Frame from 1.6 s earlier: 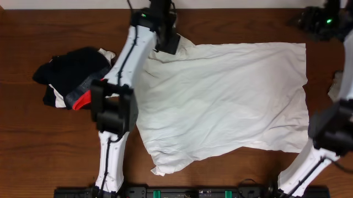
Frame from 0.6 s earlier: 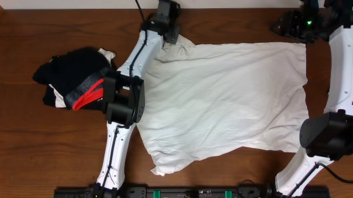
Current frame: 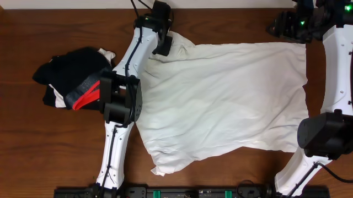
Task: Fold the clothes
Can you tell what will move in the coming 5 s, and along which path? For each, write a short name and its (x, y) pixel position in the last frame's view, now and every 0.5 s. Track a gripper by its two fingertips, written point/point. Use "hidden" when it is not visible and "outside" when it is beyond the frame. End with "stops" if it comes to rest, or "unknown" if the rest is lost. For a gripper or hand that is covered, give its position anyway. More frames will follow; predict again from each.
robot's left gripper: (154, 47)/(164, 50) (160, 44)/(161, 44) (157, 6)/(158, 6) (144, 20)/(166, 25) (169, 25)/(182, 29) (170, 34)/(180, 37) (177, 34)/(177, 34) (192, 15)/(193, 16) (180, 22)/(191, 26) (169, 34)/(182, 39) (173, 15)/(190, 20)
robot's right gripper: (266, 30)/(280, 34) (267, 30)/(281, 34) (267, 30)/(281, 34) (266, 31)/(281, 35) (266, 32)/(281, 37) (266, 33)/(281, 38) (266, 34)/(281, 38) (266, 34)/(282, 38) (265, 33)/(281, 38) (264, 40)/(280, 45) (252, 52)/(267, 56)

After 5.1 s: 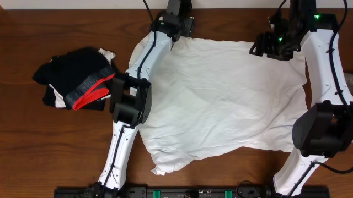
robot's left gripper: (174, 19)/(190, 23) (179, 30)/(186, 32) (189, 19)/(189, 20) (183, 18)/(198, 23) (136, 35)/(160, 40) (111, 70)/(134, 68) (116, 94)/(137, 92) (118, 96)/(138, 94) (118, 96)/(138, 94) (118, 96)/(138, 94) (112, 81)/(131, 79)
robot's right gripper: (250, 52)/(266, 55) (248, 50)/(264, 54) (248, 49)/(264, 52) (248, 49)/(264, 52) (249, 55)/(267, 59) (262, 66)/(282, 72) (289, 96)/(307, 106) (294, 114)/(303, 121) (318, 129)/(323, 135) (309, 112)/(321, 126) (291, 97)/(303, 107)

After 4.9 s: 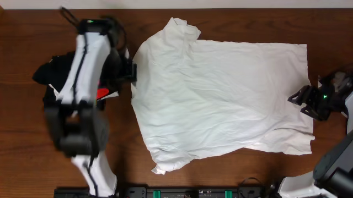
white t-shirt with black print: (216, 97) (216, 97) (216, 97) (216, 97) (216, 97) (217, 95) (217, 94) (217, 93) (217, 93) (218, 92) (221, 89)
robot's left gripper: (117, 86)/(136, 84) (102, 104)/(124, 99) (129, 136)/(147, 130) (147, 167)/(166, 163) (162, 165)/(170, 163) (152, 132)/(156, 130) (141, 138)/(150, 135) (147, 152)/(161, 154) (149, 144)/(161, 146) (160, 156)/(161, 156) (147, 111)/(147, 111)
robot's right gripper: (289, 99)/(301, 109) (290, 94)/(306, 106) (288, 103)/(302, 113) (281, 106)/(299, 118) (281, 105)/(300, 116) (283, 104)/(301, 115) (280, 111)/(300, 124) (276, 117)/(294, 130) (275, 114)/(293, 127) stops

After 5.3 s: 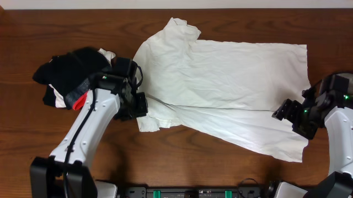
robot's left gripper: (137, 114)/(145, 113) (149, 124)/(158, 125) (156, 120)/(165, 122) (154, 119)/(167, 121) (154, 120)/(167, 121) (159, 126)/(172, 129) (159, 125)/(172, 128) (159, 125)/(172, 128) (162, 128)/(175, 131) (173, 133)/(185, 138) (170, 124)/(182, 130)
robot's right gripper: (273, 115)/(292, 129) (271, 128)/(291, 143) (281, 138)/(296, 160) (279, 150)/(288, 165) (298, 139)/(302, 144) (288, 137)/(302, 154) (280, 149)/(290, 164) (290, 150)/(291, 152) (296, 133)/(296, 133) (292, 116)/(293, 117) (291, 115)/(292, 116)

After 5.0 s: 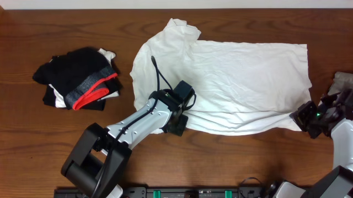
white t-shirt with black print: (218, 84) (218, 84) (218, 84) (215, 86) (215, 87) (215, 81) (213, 77) (216, 75) (226, 76) (236, 77) (223, 71)
robot's left gripper: (170, 124)/(182, 130) (170, 125)/(181, 131) (173, 128)/(174, 128) (170, 127)/(172, 128) (170, 127)/(171, 127) (168, 103)/(169, 103) (158, 113)/(159, 113) (146, 85)/(147, 85) (97, 72)/(98, 72) (99, 68)/(100, 68) (65, 62)/(66, 62)
robot's right gripper: (291, 115)/(292, 116) (291, 115)/(292, 116) (291, 114)/(291, 115) (291, 114)/(291, 115) (291, 113)/(292, 114) (302, 104)/(302, 105) (315, 92)/(315, 92) (331, 63)/(331, 63) outside outside outside

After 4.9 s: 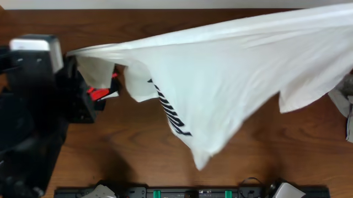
white t-shirt with black print: (226, 70) (211, 71) (254, 67) (258, 35) (281, 40) (298, 51) (298, 78) (295, 99) (251, 47) (262, 80) (273, 73)
robot's left gripper: (70, 61)/(71, 61) (54, 64)/(55, 64) (120, 13)/(121, 14) outside (108, 5)/(113, 6) (103, 4)/(123, 11) (102, 14)/(126, 22) (109, 17)/(133, 25) (110, 18)/(133, 26) (133, 41)/(152, 48) (132, 40)/(152, 48)

